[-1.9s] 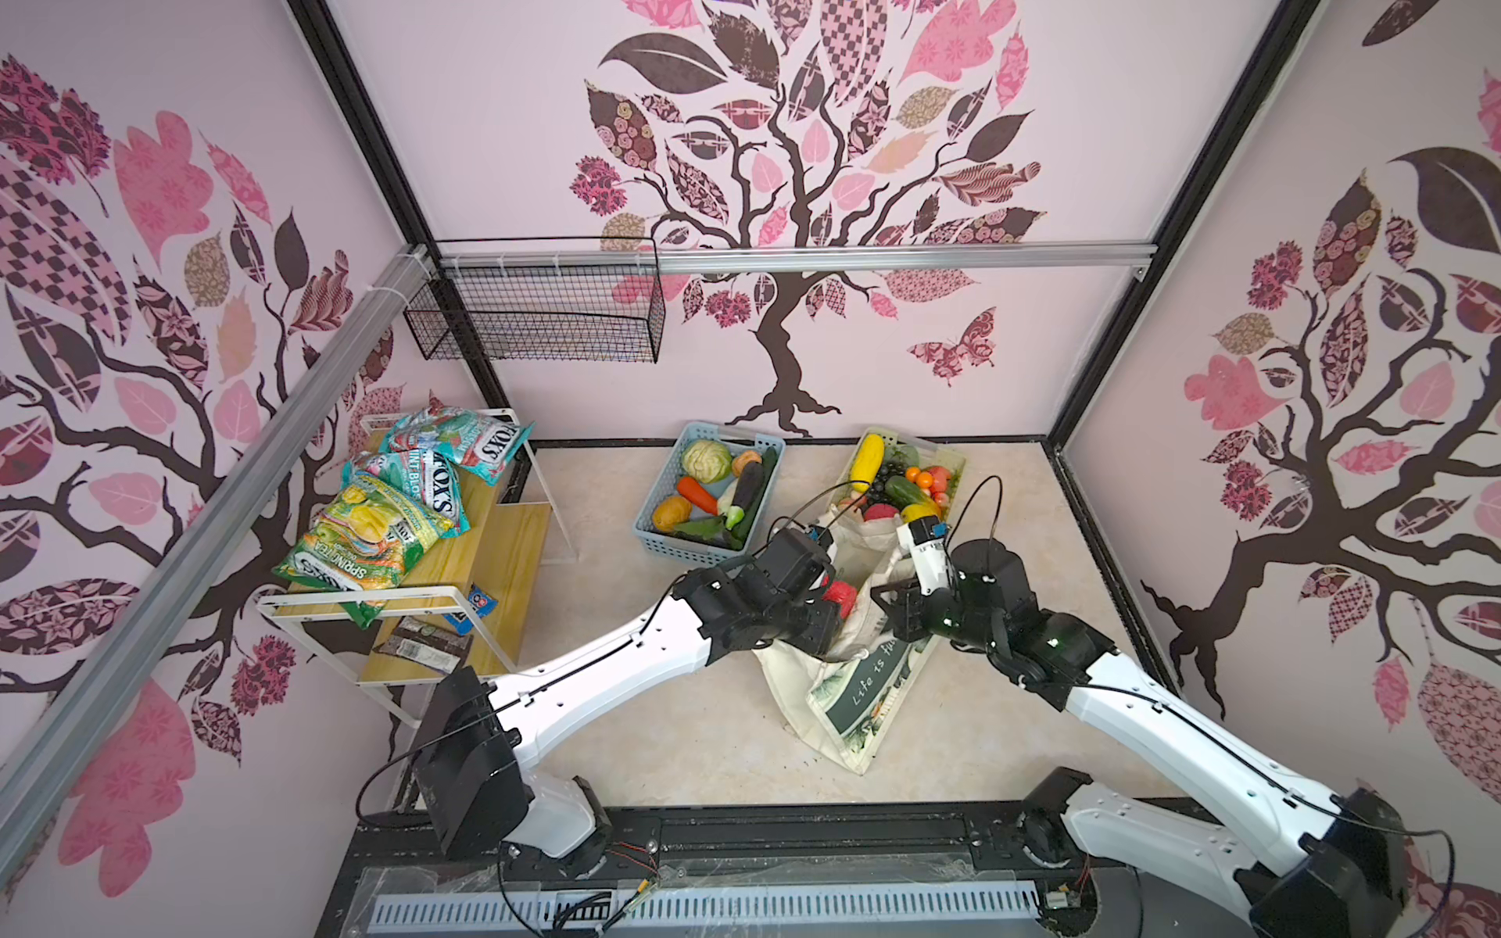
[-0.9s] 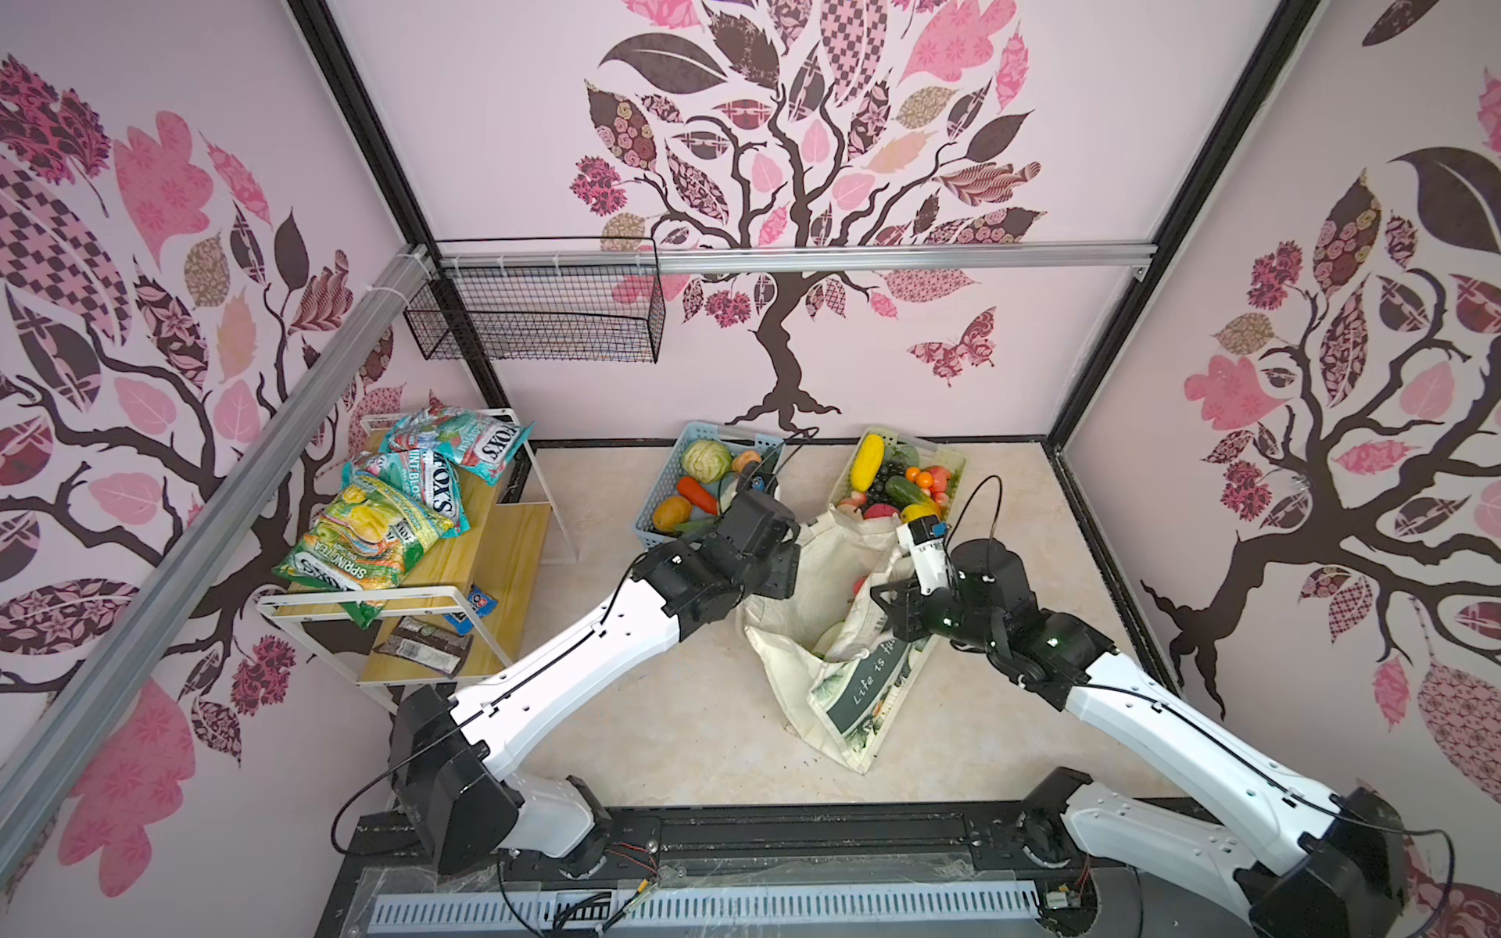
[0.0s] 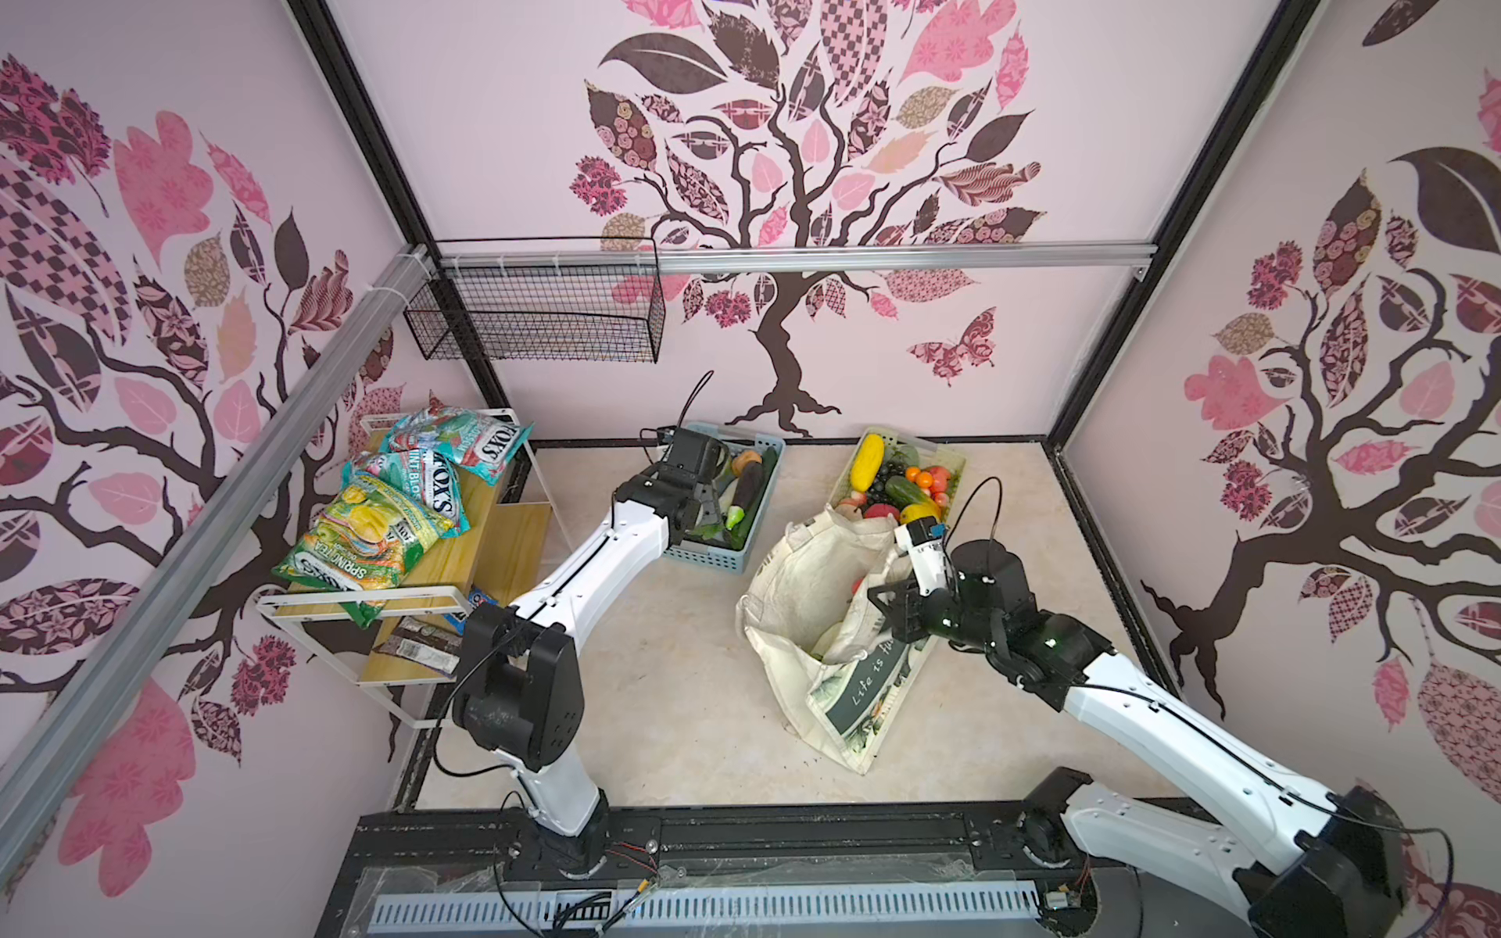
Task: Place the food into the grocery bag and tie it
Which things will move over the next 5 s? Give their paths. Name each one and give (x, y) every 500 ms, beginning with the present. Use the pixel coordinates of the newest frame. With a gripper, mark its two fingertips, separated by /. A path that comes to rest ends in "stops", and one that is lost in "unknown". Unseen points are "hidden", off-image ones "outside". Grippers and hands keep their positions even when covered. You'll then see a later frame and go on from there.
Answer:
robot's left gripper: (658, 505)/(699, 499) (656, 506)/(695, 497) (652, 505)/(688, 494) (649, 507)/(684, 496) (652, 510)/(690, 497) (655, 510)/(686, 499) (654, 495)/(686, 481) (691, 477)/(725, 462) (766, 512)/(800, 503) (806, 562)/(843, 562) (798, 584)/(835, 585)

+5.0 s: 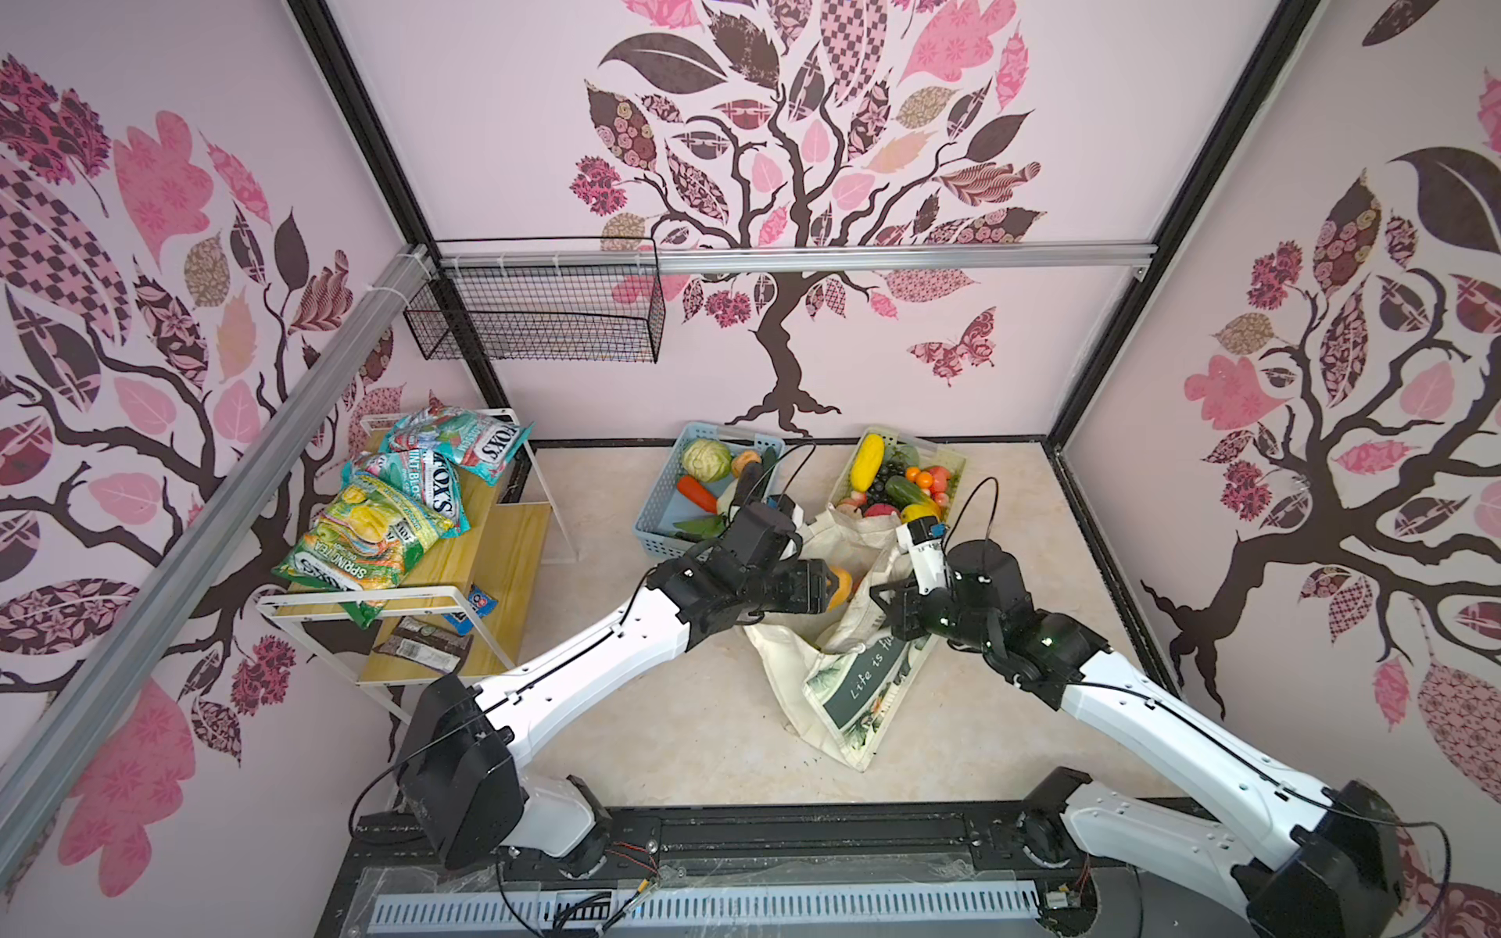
cream canvas grocery bag: (837, 635) (837, 635) (837, 635) (837, 635) (837, 635) (837, 635) (838, 636) (843, 637) (833, 628) (815, 620) (807, 613)
red bell pepper: hidden hidden hidden hidden hidden hidden hidden hidden (851, 584) (826, 582) (804, 577)
robot's left gripper: (799, 582)/(836, 584) (794, 594)/(839, 599) (782, 566)/(832, 572) (728, 535)/(780, 539) (733, 549)/(782, 554) (745, 557)/(773, 560) (757, 559)/(789, 562) (774, 564)/(785, 565) (779, 554)/(781, 554) (759, 547)/(760, 547) (753, 550)/(755, 550)
robot's right gripper: (872, 590)/(875, 589) (871, 590)/(875, 589) (871, 591)/(875, 590) (871, 591)/(874, 590) (872, 590)/(875, 589) (871, 591)/(874, 590) (869, 592)/(873, 591) (869, 593)/(873, 592) (869, 594)/(872, 593) (856, 590)/(861, 589) (832, 570)/(838, 569)

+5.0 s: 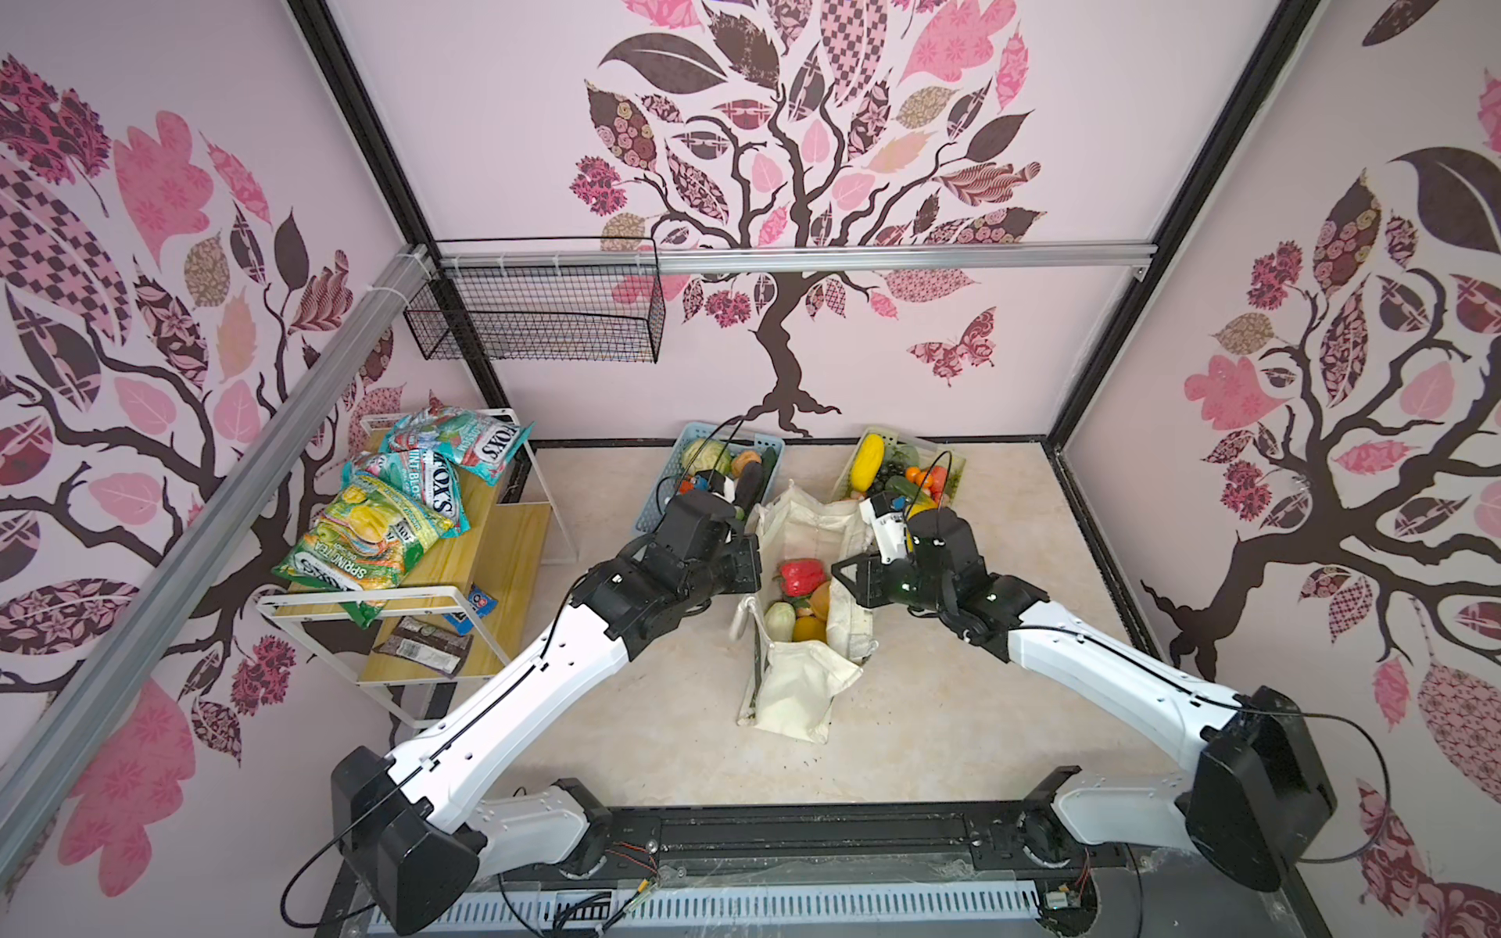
red bell pepper: (802, 577) (793, 577) (791, 577) (793, 577) (783, 577) (771, 577) stops
robot's left gripper: (753, 551)/(755, 551) (750, 555)/(766, 555) (721, 553)/(760, 553) (748, 554)/(756, 554) (736, 558)/(737, 558) (725, 560)/(726, 560) stops
robot's right gripper: (831, 569)/(837, 568) (823, 567)/(831, 566) (823, 567)/(831, 566) (822, 568)/(832, 566) (824, 557)/(848, 552) (875, 513)/(908, 512) (871, 521)/(905, 523) (854, 509)/(886, 511) (838, 500)/(869, 501) (834, 513)/(866, 514) (834, 516)/(862, 516)

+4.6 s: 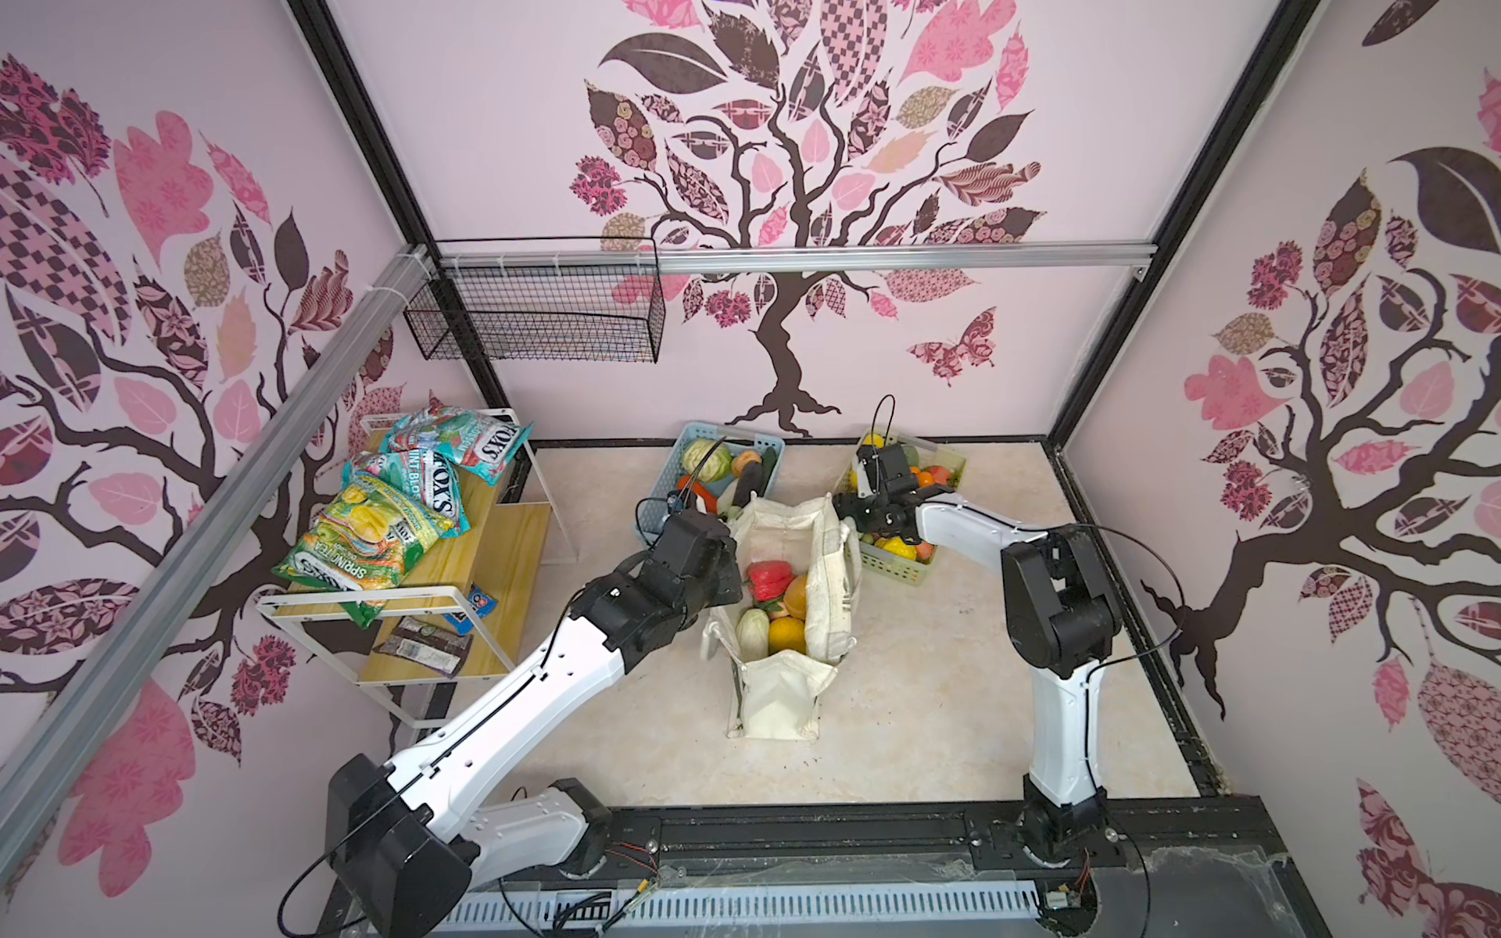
pale cream round fruit: hidden hidden hidden (861, 485) (851, 488) (835, 493) (818, 497) (801, 530) (797, 552) (797, 570) (793, 582)
robot's right gripper: (833, 513)/(865, 513) (834, 516)/(861, 515) (842, 504)/(870, 503) (853, 484)/(882, 482) (866, 447)/(898, 444) (858, 443)/(887, 440) (814, 491)/(840, 484) (796, 524)/(820, 516) (791, 546)/(815, 538) (787, 564)/(812, 555) (780, 576)/(806, 565)

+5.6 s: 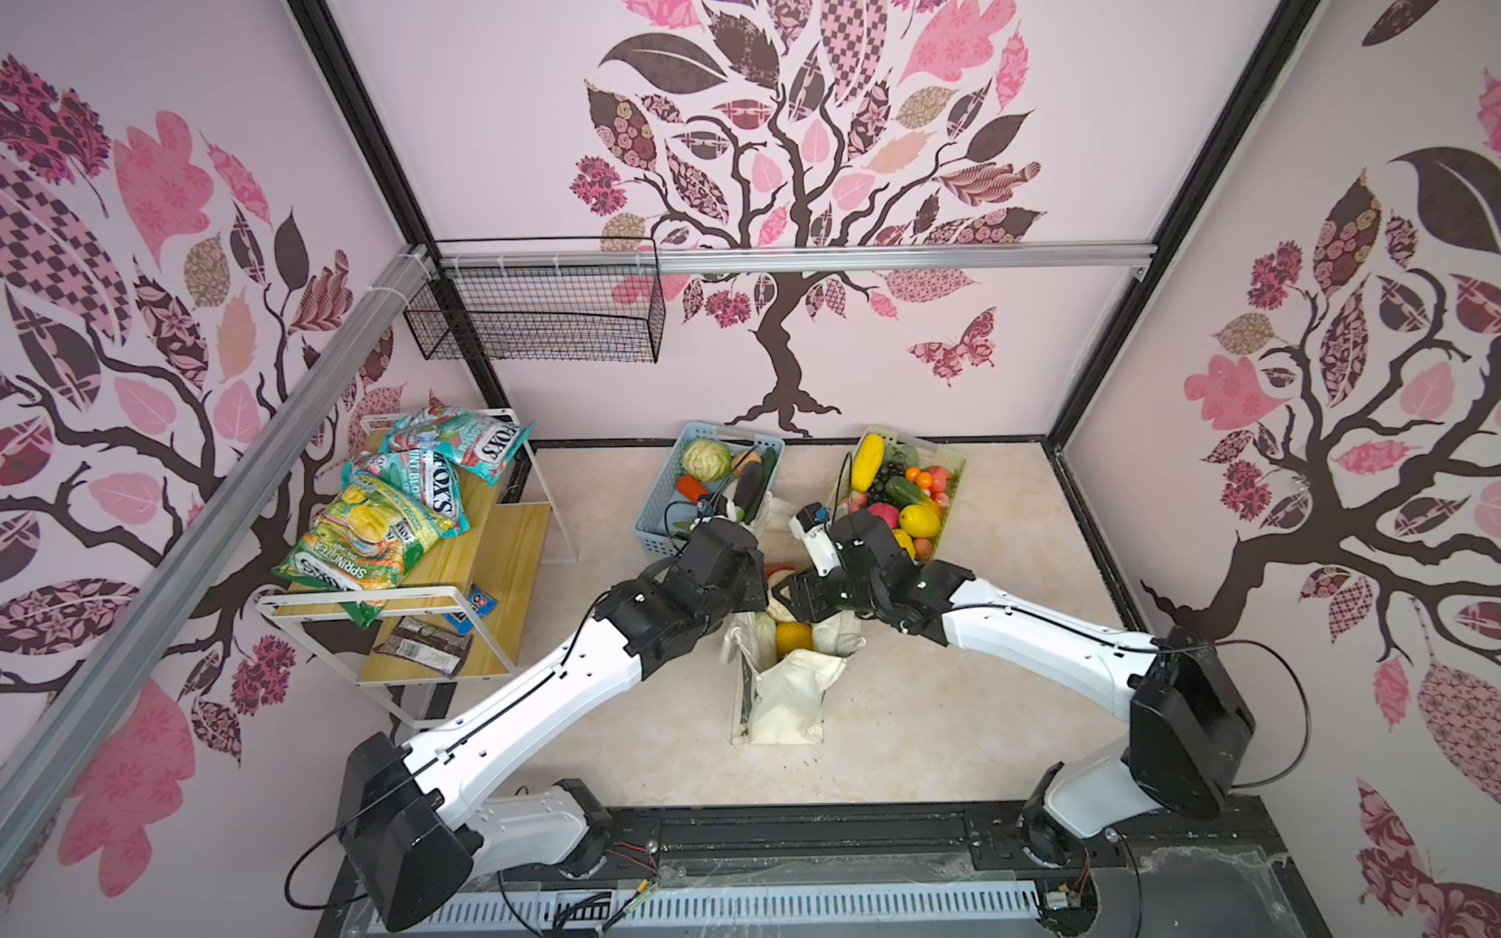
robot's left gripper: (752, 568)/(754, 568) (752, 568)/(754, 568) (752, 568)/(754, 567) (751, 568)/(753, 568) (751, 568)/(753, 568) (750, 568)/(752, 568) (725, 563)/(753, 558) (660, 556)/(691, 541) (693, 602)/(718, 587) (714, 609)/(736, 594) (722, 606)/(730, 599)
robot's right gripper: (775, 591)/(801, 579) (772, 600)/(802, 586) (773, 597)/(810, 578) (797, 554)/(838, 535) (852, 542)/(894, 531) (851, 565)/(874, 559) (848, 563)/(850, 562) stops

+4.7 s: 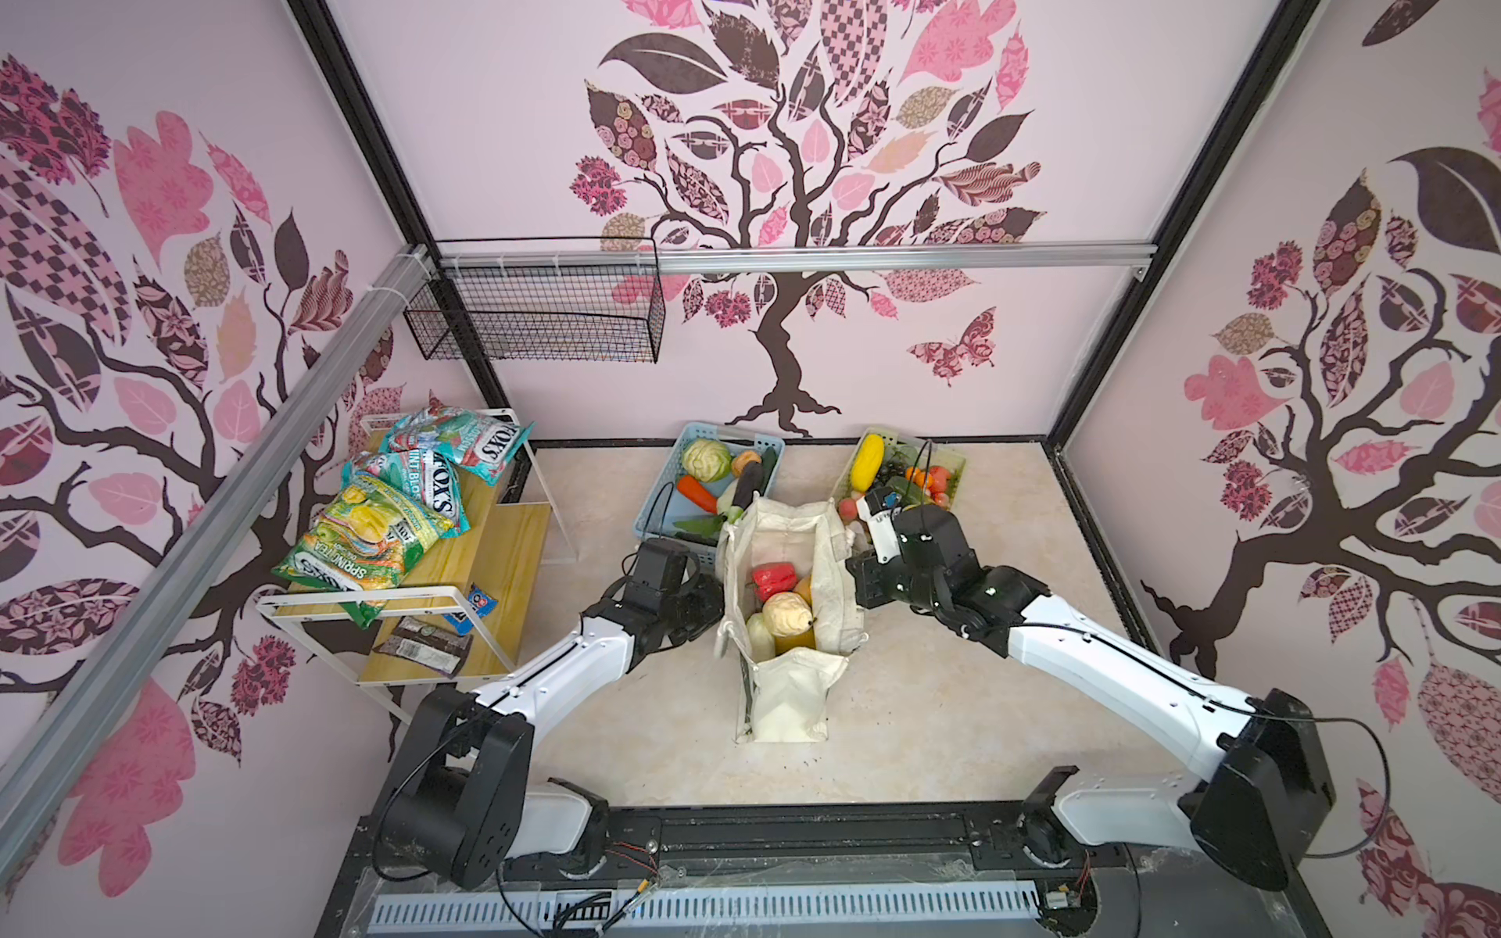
cream canvas grocery bag: (790, 617) (793, 617) (795, 617) (795, 617) (795, 617) (795, 617) (793, 617) (798, 615) (810, 627) (817, 642) (814, 645)
pale cream round fruit: (786, 617) (788, 617) (790, 617) (790, 617) (790, 617) (790, 617) (789, 618) (792, 622) (808, 640) (821, 659) (821, 664)
robot's left gripper: (719, 610)/(737, 598) (716, 600)/(720, 598) (691, 584)/(693, 582) (681, 575)/(684, 573) (679, 572)/(682, 570) (675, 564)/(678, 562) (660, 538)/(663, 536) (678, 493)/(681, 491) (725, 476)/(728, 474) (749, 480)/(752, 478) (765, 470)/(784, 461)
robot's right gripper: (848, 563)/(848, 563) (848, 562)/(851, 562) (865, 542)/(888, 538) (888, 548)/(919, 554) (862, 561)/(886, 571) (862, 572)/(869, 576) (887, 545)/(892, 546) (892, 476)/(898, 476) (849, 490)/(853, 488) (762, 541)/(766, 538) (754, 528)/(757, 526)

